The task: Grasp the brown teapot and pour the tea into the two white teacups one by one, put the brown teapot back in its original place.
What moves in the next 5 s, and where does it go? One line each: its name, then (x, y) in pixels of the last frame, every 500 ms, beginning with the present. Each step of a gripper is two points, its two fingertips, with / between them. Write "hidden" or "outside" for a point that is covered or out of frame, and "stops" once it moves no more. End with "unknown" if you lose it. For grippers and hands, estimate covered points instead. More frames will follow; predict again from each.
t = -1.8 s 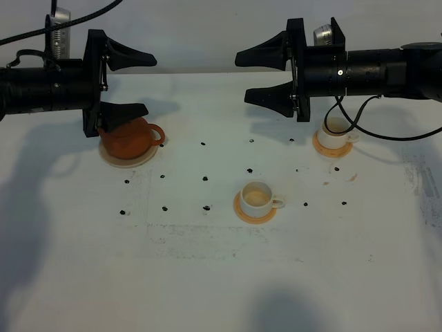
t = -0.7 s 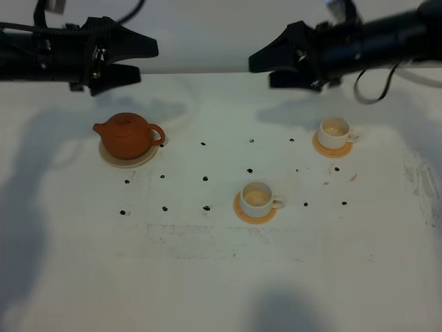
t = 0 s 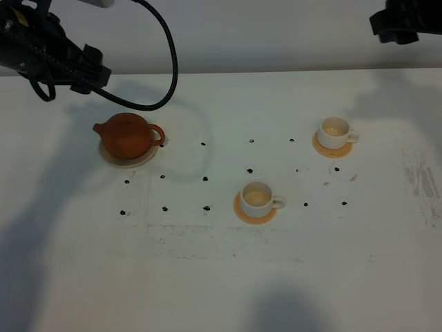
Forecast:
left gripper: (101, 58)/(86, 83) (110, 69)/(95, 92) (120, 81)/(104, 102) (133, 91)/(118, 111) (159, 97)/(143, 119) (170, 106)/(155, 126) (177, 95)/(161, 117) (182, 92)/(167, 114) (185, 96)/(170, 118) (190, 105)/(176, 121) (195, 114)/(183, 125)

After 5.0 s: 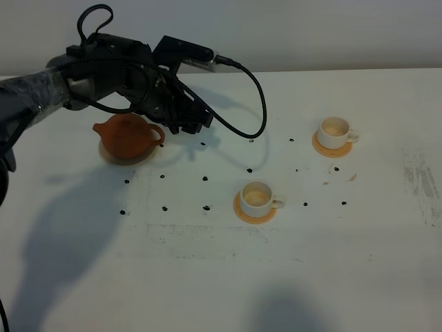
left gripper: (195, 115)/(183, 125) (188, 123)/(174, 129) (175, 134)/(161, 136) (164, 141)/(152, 141) (159, 141)/(148, 141) (166, 137)/(155, 137) (178, 137)/(167, 137) (167, 143)/(156, 142) (165, 144)/(154, 144) (172, 136)/(161, 136) (176, 143)/(165, 143)

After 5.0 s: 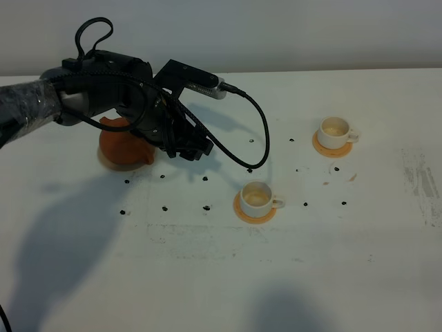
left gripper: (176, 144)/(165, 144) (167, 151)/(156, 151) (153, 158)/(142, 158) (142, 162)/(131, 161) (131, 165)/(120, 163) (127, 165)/(116, 163) (121, 166)/(109, 164) (117, 167)/(106, 164) (123, 168)/(107, 164) (107, 183)/(86, 176) (110, 169)/(89, 164)

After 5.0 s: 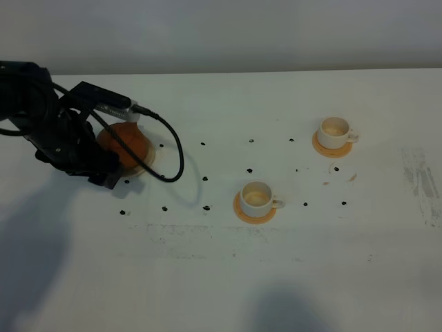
brown teapot: (124, 146) (124, 146) (124, 146) (124, 146) (124, 146) (124, 144) (124, 141) (125, 138) (128, 138) (140, 133) (175, 142)
left gripper: (110, 167)/(90, 163) (114, 162)/(93, 157) (115, 165)/(95, 160) (113, 165)/(97, 161) (110, 167)/(100, 163) (109, 166)/(102, 163) (108, 161)/(102, 159) (109, 157)/(102, 155) (110, 158)/(104, 156) (121, 151)/(115, 149) (149, 153)/(145, 149)

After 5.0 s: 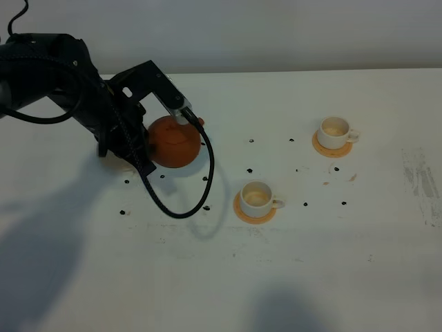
brown teapot: (173, 141) (193, 158) (207, 158) (217, 157) (218, 159) (224, 163) (226, 162) (222, 158) (222, 157) (224, 157) (224, 153)
left gripper: (148, 152)/(144, 148) (164, 161)/(161, 156) (177, 157)/(175, 151) (187, 153)/(185, 147) (188, 152)/(188, 146) (194, 152)/(194, 146) (197, 148)/(198, 143) (195, 143)/(197, 138) (196, 140)/(198, 135) (198, 139)/(201, 134) (200, 134)/(202, 130)

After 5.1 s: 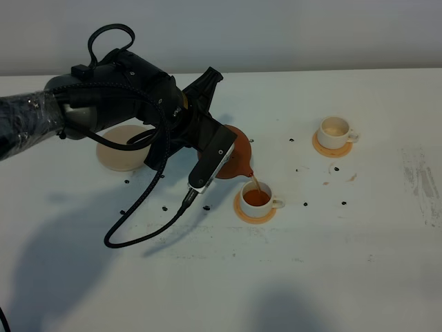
brown teapot: (224, 152) (227, 153) (228, 153) (227, 152) (227, 153) (227, 157) (217, 158) (207, 159) (206, 156) (210, 151) (213, 147)
left gripper: (200, 133)/(203, 129) (204, 133)/(207, 129) (205, 132)/(208, 128) (204, 132)/(207, 128) (203, 133)/(206, 128) (199, 141)/(202, 136) (190, 152)/(190, 147) (180, 164)/(177, 159) (180, 166)/(176, 161) (186, 162)/(182, 158) (191, 159)/(186, 155)

